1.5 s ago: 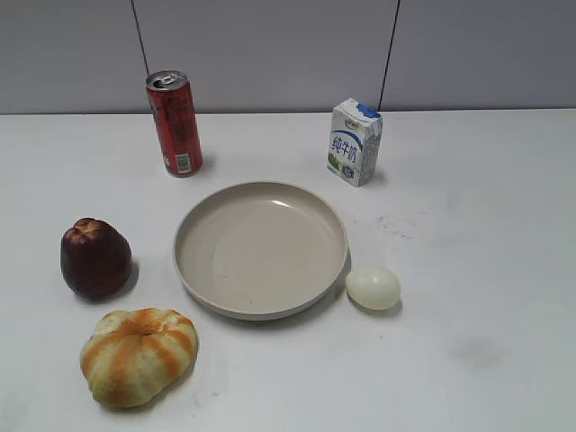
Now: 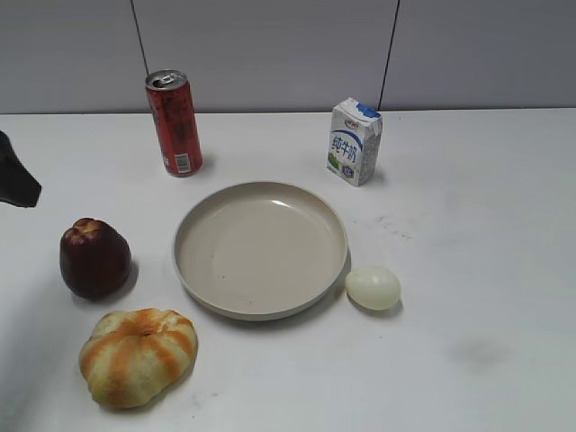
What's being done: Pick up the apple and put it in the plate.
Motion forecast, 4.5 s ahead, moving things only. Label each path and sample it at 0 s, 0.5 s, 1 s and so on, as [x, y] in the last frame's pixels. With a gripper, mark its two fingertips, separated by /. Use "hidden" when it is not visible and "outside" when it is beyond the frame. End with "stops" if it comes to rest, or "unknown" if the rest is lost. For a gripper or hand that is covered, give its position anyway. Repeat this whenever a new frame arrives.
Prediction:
dark red apple: [95, 258] [95, 258] [93, 256] [165, 193] [224, 213] [243, 231] stops
robot's left gripper: outside/[28, 199] [55, 225]/[107, 234] [70, 242]/[110, 248] [132, 168]/[170, 173] [224, 199]/[260, 208] [228, 189]/[274, 199] [71, 53]/[128, 67] outside outside outside

